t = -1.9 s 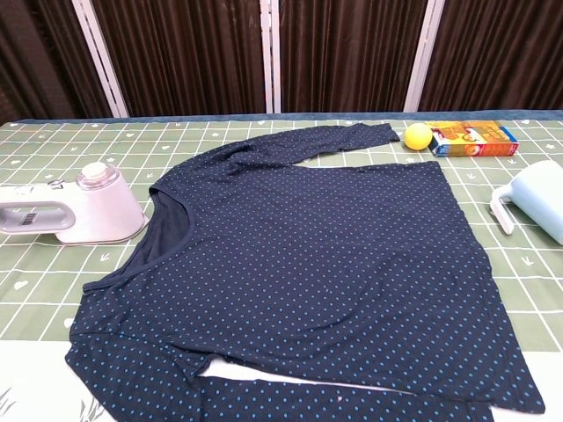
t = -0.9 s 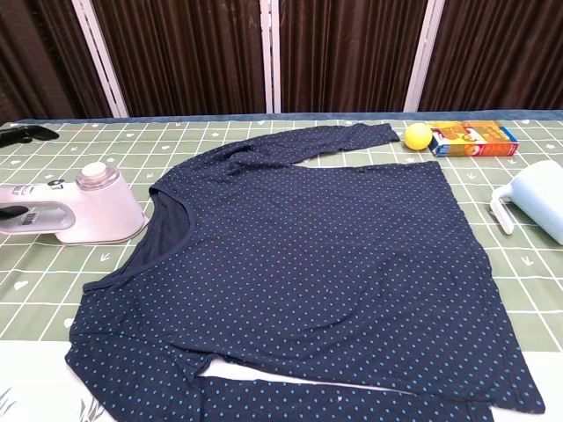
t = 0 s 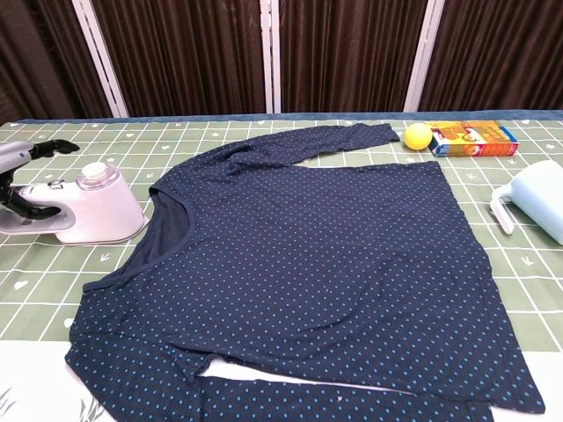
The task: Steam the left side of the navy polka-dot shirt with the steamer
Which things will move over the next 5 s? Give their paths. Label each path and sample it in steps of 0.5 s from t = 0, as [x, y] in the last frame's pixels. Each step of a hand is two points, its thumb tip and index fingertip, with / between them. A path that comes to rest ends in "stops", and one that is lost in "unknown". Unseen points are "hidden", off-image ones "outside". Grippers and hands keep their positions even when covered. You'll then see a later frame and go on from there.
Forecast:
pale pink handheld steamer: [81, 208] [84, 201] [76, 199] [99, 166] [195, 171] [250, 210] [245, 236] [247, 266] [239, 278] [226, 279] [203, 257]
five-fingered robot hand: [61, 210]/[79, 149] [63, 200]/[77, 172] [55, 197]/[64, 174] [73, 167]/[84, 136] [163, 167]/[185, 135] [214, 202]/[240, 176] [211, 225]/[238, 201] [211, 251]/[242, 227] [200, 262]/[232, 239] [184, 266]/[215, 241] [164, 249]/[191, 225]

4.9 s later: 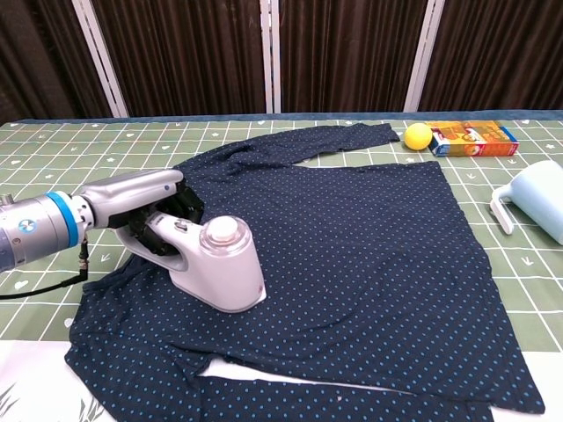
pale pink handheld steamer: [206, 259] [191, 248] [219, 267] [239, 279] [242, 280] [210, 259] [207, 268] [232, 288] [219, 288] [180, 279] [162, 283]
five-fingered robot hand: [166, 251]/[194, 227] [155, 241]/[181, 216] [179, 259]/[207, 234] [198, 269]/[226, 243] [201, 269]/[229, 244] [170, 252]/[198, 227] [166, 260]/[196, 234] [189, 277]/[220, 250] [175, 276]/[208, 249] [136, 268]/[170, 242] [118, 274]/[153, 246]

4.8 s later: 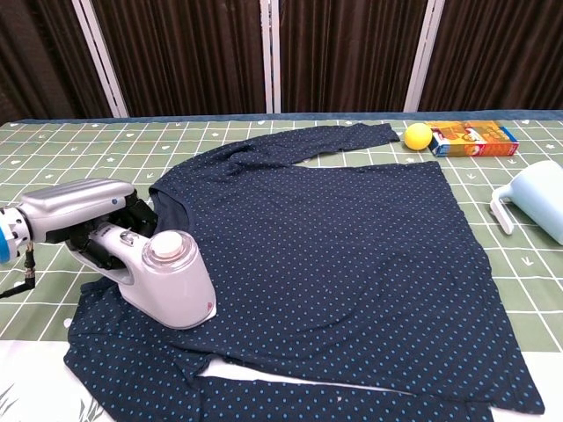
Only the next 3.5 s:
pale pink handheld steamer: [156, 275] [172, 295] [179, 317] [150, 304] [118, 288] [87, 211] [67, 201] [65, 205]
five-fingered robot hand: [113, 266]/[147, 239] [125, 285]/[162, 257] [130, 301]/[170, 272] [101, 291]/[142, 261] [69, 280]/[108, 249] [48, 209]/[74, 180] [31, 199]/[52, 173] [35, 214]/[67, 145]

